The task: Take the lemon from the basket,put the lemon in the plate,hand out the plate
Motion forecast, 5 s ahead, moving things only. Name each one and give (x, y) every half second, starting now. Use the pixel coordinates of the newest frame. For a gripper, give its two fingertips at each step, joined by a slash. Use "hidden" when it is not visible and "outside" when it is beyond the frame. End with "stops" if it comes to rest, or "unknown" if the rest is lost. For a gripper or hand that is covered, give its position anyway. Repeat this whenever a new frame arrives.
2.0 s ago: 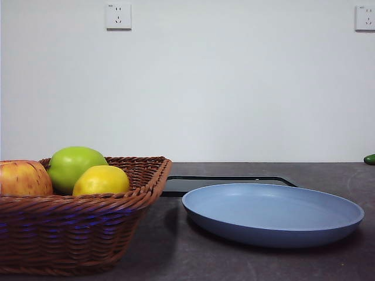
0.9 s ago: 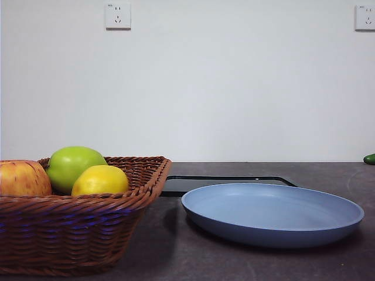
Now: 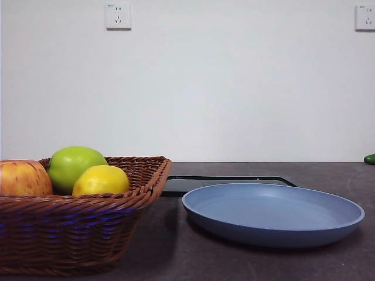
yellow lemon: (101, 186) (101, 186) (101, 186) (101, 186) (101, 186) (101, 186) (105, 168) (149, 107) (233, 84) (256, 123) (256, 148)
blue plate: (273, 215) (273, 215) (273, 214) (275, 185) (283, 148) (285, 139) (286, 140) (290, 146) (291, 153) (286, 153) (276, 170)
left gripper: outside (50, 50)/(69, 8) (54, 73)/(81, 41) (53, 75)/(82, 44) (60, 111)/(102, 78) (72, 176)/(123, 162) (81, 178)/(133, 174) (131, 116)/(176, 107) (213, 102)/(265, 80) (231, 136)/(289, 118) (198, 64)/(246, 62)
right gripper: outside (364, 167)/(374, 177) (327, 206)/(363, 221) (338, 181)/(353, 191) (349, 144)/(357, 153) (353, 136)/(361, 145) (354, 137)/(362, 146) (360, 142)/(367, 151) (368, 150)/(374, 159) (366, 149)/(374, 158) (350, 164)/(358, 173)

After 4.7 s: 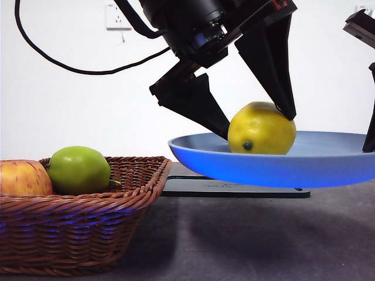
yellow lemon: (262, 132) (251, 161) (257, 165) (264, 169) stops
blue plate: (285, 158) (268, 180) (253, 178) (238, 176) stops
left gripper: (234, 139)/(292, 118) (167, 0)/(207, 14) outside outside outside (110, 16)/(117, 0) (52, 40)/(57, 0) (17, 44)/(7, 0) outside outside outside
right gripper: (365, 151)/(373, 161) (337, 175)/(344, 183) (310, 175)/(315, 182) (284, 173)/(289, 179) (285, 132)/(302, 141) (319, 34)/(324, 35) (320, 36)/(323, 39) (321, 83)/(324, 90) (322, 88)/(325, 95) (322, 88)/(325, 95) (327, 85)/(331, 91)

